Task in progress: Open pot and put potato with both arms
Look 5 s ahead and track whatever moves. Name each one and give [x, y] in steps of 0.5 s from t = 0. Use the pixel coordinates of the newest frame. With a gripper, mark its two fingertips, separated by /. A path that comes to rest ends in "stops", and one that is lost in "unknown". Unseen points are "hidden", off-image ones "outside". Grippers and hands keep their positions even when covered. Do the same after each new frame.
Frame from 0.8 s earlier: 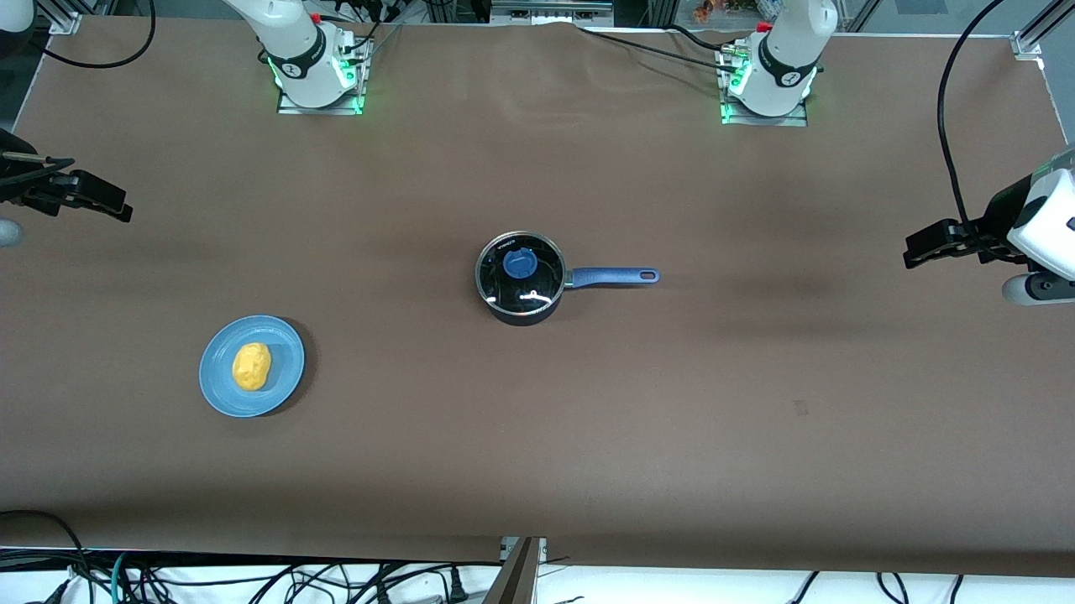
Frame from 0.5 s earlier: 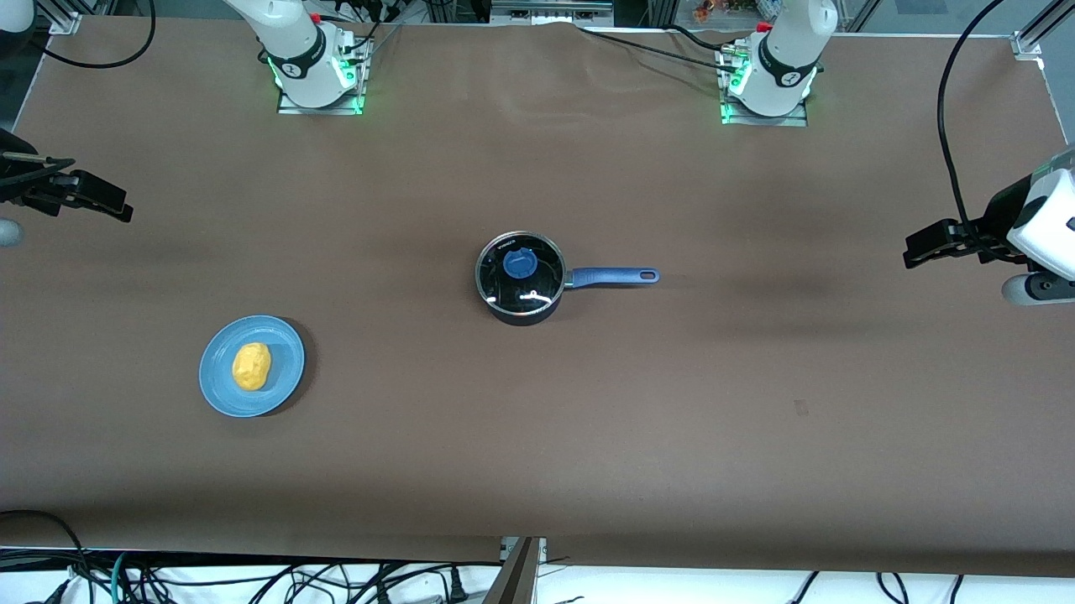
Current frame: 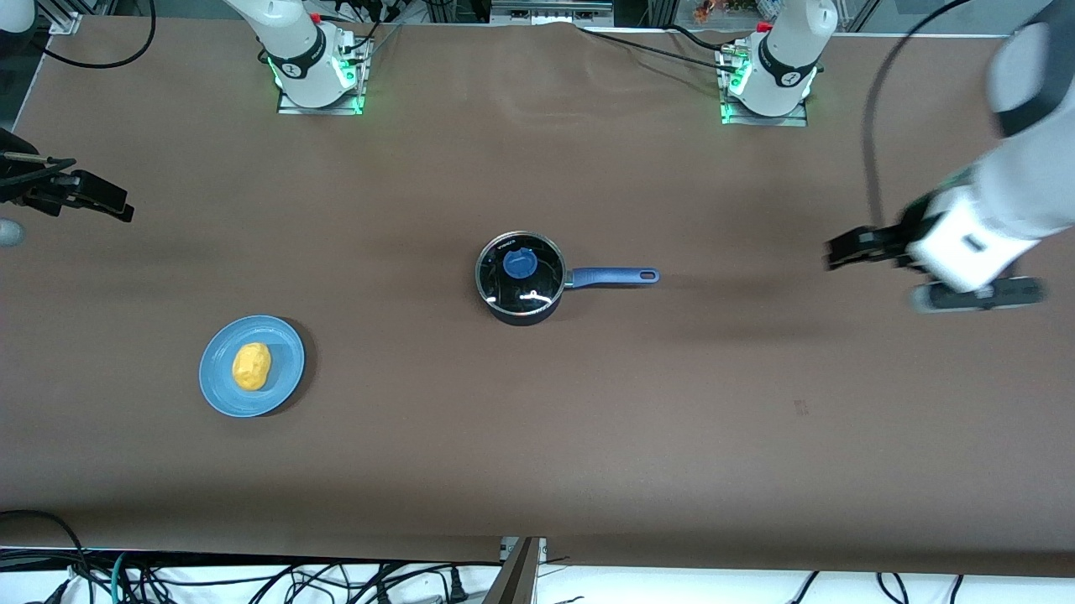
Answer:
yellow potato: [252, 366] [252, 366] [252, 366] [252, 366] [252, 366] [252, 366] [245, 360] [302, 327] [398, 283] [460, 283] [521, 282]
glass lid with blue knob: [521, 273] [521, 273] [521, 273] [521, 273] [521, 273] [521, 273] [523, 277] [625, 306] [772, 344] [805, 346] [838, 347]
robot's left gripper: [827, 264]/[889, 260] [600, 300]/[650, 282] [528, 295]/[573, 275] [503, 273]/[545, 253] [501, 272]/[539, 254] [502, 269]/[531, 256] [501, 271]/[531, 258] [566, 296]/[601, 286] [790, 336]/[827, 338] [842, 337]/[875, 343] [837, 339]/[869, 344]
robot's right gripper: [62, 211]/[128, 217] [81, 219]/[145, 224] [139, 296]/[196, 299] [181, 333]/[231, 338] [205, 358]/[252, 366] [228, 362]/[270, 368] [239, 364]/[269, 368] [239, 329]/[272, 334] [399, 266]/[429, 279] [494, 261]/[519, 276] [510, 274]/[533, 289]

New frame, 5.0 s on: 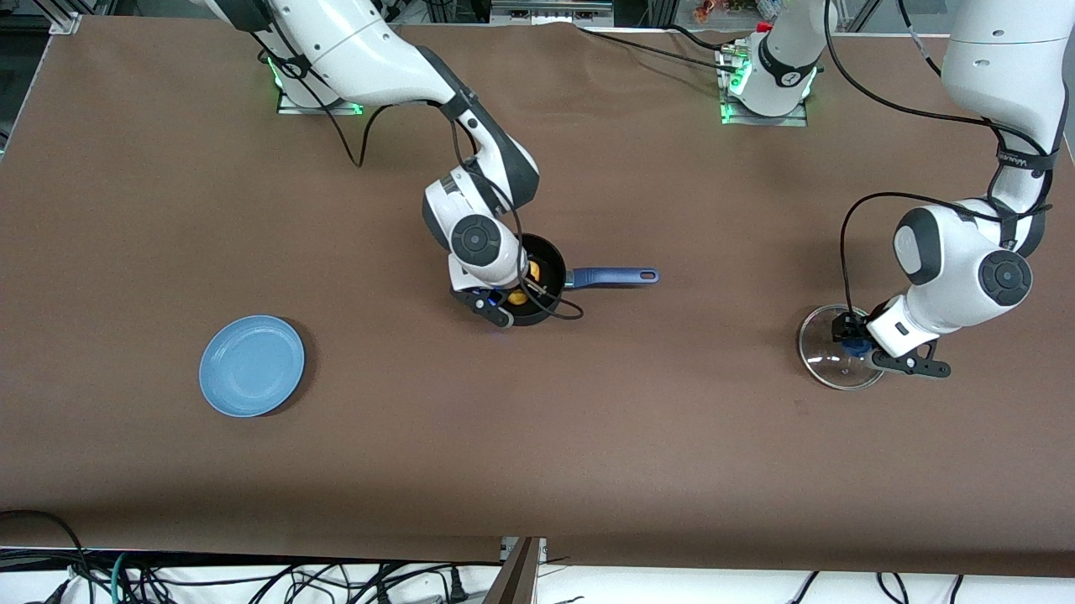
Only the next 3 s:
robot's left gripper: [836, 339]/[870, 345] [854, 321]/[903, 328] [900, 257]/[963, 258] [896, 241]/[959, 236] stops
robot's right gripper: [511, 274]/[534, 289] [511, 272]/[545, 294] [468, 259]/[509, 284] [294, 270]/[349, 283] [156, 274]/[217, 277] [125, 256]/[190, 255] [99, 230]/[162, 233]

